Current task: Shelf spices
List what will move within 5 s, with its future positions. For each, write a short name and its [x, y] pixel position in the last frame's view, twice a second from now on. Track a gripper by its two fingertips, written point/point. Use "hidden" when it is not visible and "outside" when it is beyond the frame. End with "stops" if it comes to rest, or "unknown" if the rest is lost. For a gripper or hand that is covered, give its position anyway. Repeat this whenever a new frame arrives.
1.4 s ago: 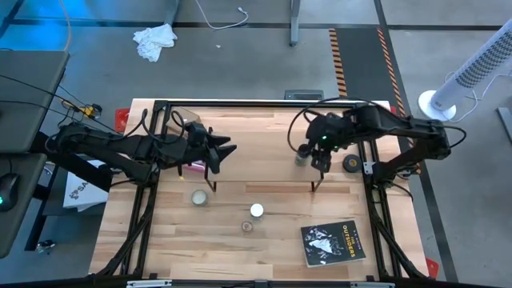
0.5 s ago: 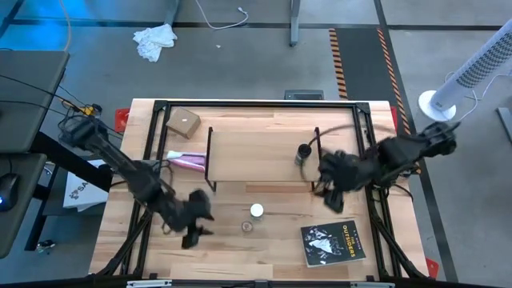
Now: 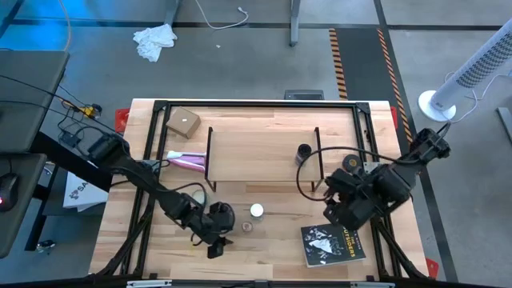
small clear spice jar: [247, 226] hidden hidden hidden hidden hidden hidden hidden hidden [269, 159] [268, 160]
white-lidded spice jar: [257, 211] [257, 211] [257, 211] [257, 211] [260, 211] [264, 210] [267, 210] [268, 210] [268, 210] [268, 210] hidden
robot's left gripper: [232, 230]/[232, 243] [245, 219]/[248, 230] [253, 223]/[256, 235] [264, 227]/[263, 240] [262, 227]/[258, 240] [259, 228]/[255, 241] [258, 230]/[255, 242] [255, 232]/[254, 241] [266, 175]/[268, 185] [271, 154]/[272, 163] [271, 150]/[272, 163]
robot's right gripper: [325, 202]/[333, 190] [334, 209]/[342, 197] [334, 210]/[342, 197] [333, 209]/[341, 197] [333, 209]/[341, 197] [332, 208]/[340, 195] [332, 208]/[340, 195] [332, 207]/[340, 195] [330, 205]/[338, 192] stops

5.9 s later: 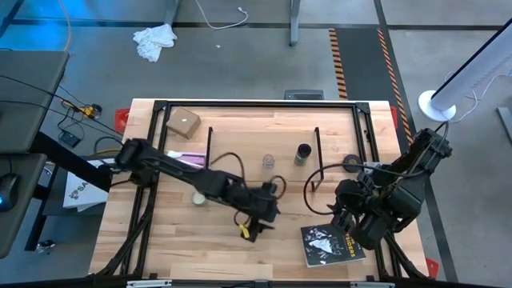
robot's left gripper: [280, 213]/[274, 227] [278, 206]/[273, 221] [276, 201]/[270, 220] [274, 201]/[268, 220] [277, 204]/[269, 224] [274, 207]/[267, 226] [268, 210]/[262, 229] [264, 212]/[258, 231] [263, 210]/[263, 230] [263, 210]/[263, 229] [266, 215]/[265, 225]

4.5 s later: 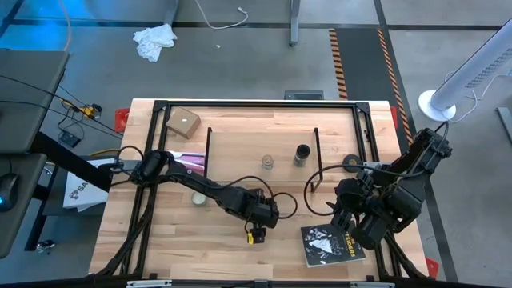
robot's left gripper: [263, 210]/[263, 229] [266, 215]/[265, 225] [264, 195]/[264, 208] [236, 159]/[235, 170] [246, 152]/[243, 162] [247, 149]/[244, 165] [238, 135]/[236, 153] [218, 125]/[220, 144] [199, 118]/[205, 135] [190, 142]/[191, 143] [186, 158]/[186, 158]
robot's right gripper: [327, 202]/[334, 189] [328, 201]/[335, 188] [330, 204]/[337, 191] [328, 203]/[336, 191] [323, 196]/[334, 186] [322, 194]/[332, 184] [324, 192]/[334, 181] [316, 171]/[328, 163] [305, 150]/[315, 144] [322, 151]/[323, 150] [326, 159]/[326, 159]

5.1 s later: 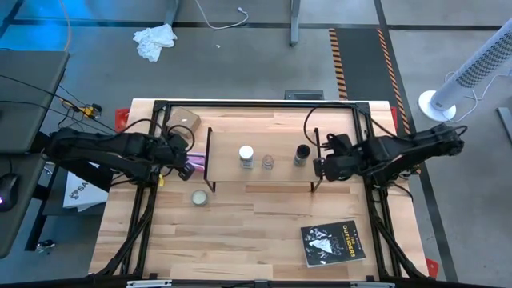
small clear spice jar: [268, 162] [268, 162] [273, 161] [277, 157] [277, 150] stops
white-lidded spice jar: [246, 157] [246, 157] [252, 155] [256, 151] [256, 144] stops
black-lidded spice jar: [302, 155] [302, 155] [308, 154] [311, 150] [310, 142] stops
wooden shelf with black frame: [263, 158] [263, 158] [270, 157] [274, 153] [274, 146] stops
robot's left gripper: [187, 158]/[187, 158] [201, 159]/[201, 159] [216, 161]/[216, 161] [217, 153]/[217, 153] [220, 152]/[220, 152] [217, 149]/[217, 149] [211, 140]/[211, 140] [218, 146]/[218, 146] [200, 163]/[200, 163] [192, 201]/[192, 201] [216, 183]/[216, 183]
robot's right gripper: [325, 161]/[325, 161] [327, 169]/[327, 169] [330, 173]/[330, 173] [329, 170]/[329, 170] [330, 158]/[330, 158] [332, 159]/[332, 159] [341, 158]/[341, 158] [344, 152]/[344, 152] [331, 166]/[331, 166] [308, 226]/[308, 226] [322, 193]/[322, 193]

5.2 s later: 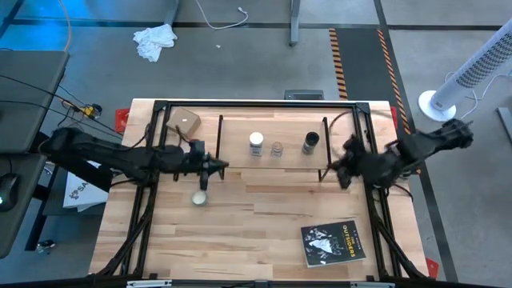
white-lidded spice jar: [256, 144] [256, 144] [256, 144] [256, 144] [256, 144] [256, 144] [256, 144] hidden hidden hidden [244, 138]
robot's left gripper: [228, 166]/[228, 166] [228, 156]/[228, 156] [224, 155]/[224, 155] [240, 146]/[240, 146] [248, 133]/[249, 135] [246, 144]/[247, 148] [268, 144]/[268, 144] [273, 139]/[273, 139] [258, 141]/[258, 141] [262, 129]/[262, 129] [247, 108]/[247, 108]
robot's right gripper: [326, 168]/[326, 168] [332, 144]/[332, 144] [318, 145]/[318, 145] [320, 144]/[320, 144] [320, 146]/[320, 146] [319, 146]/[319, 146] [318, 142]/[318, 142] [314, 141]/[314, 141] [315, 140]/[315, 140] [325, 139]/[325, 139] [314, 134]/[317, 127]

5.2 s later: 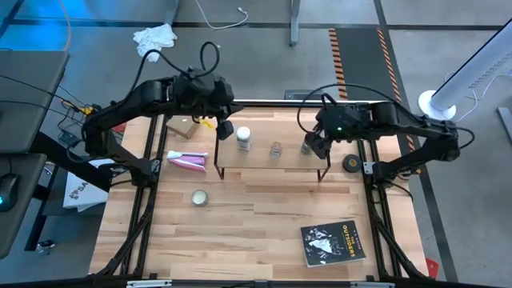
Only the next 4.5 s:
black-lidded spice jar: [309, 143] hidden hidden hidden [282, 121] [271, 133] hidden hidden hidden [269, 140]
robot's left gripper: [242, 106]/[242, 106] [241, 107]/[241, 107] [239, 109]/[239, 109] [234, 115]/[234, 115] [222, 124]/[222, 124] [208, 120]/[208, 120] stops
robot's right gripper: [310, 137]/[319, 125] [307, 144]/[318, 130] [302, 153]/[312, 138] [305, 147]/[311, 139] [292, 129]/[298, 120] [268, 135]/[273, 126] [275, 142]/[280, 134] [268, 141]/[274, 133] stops

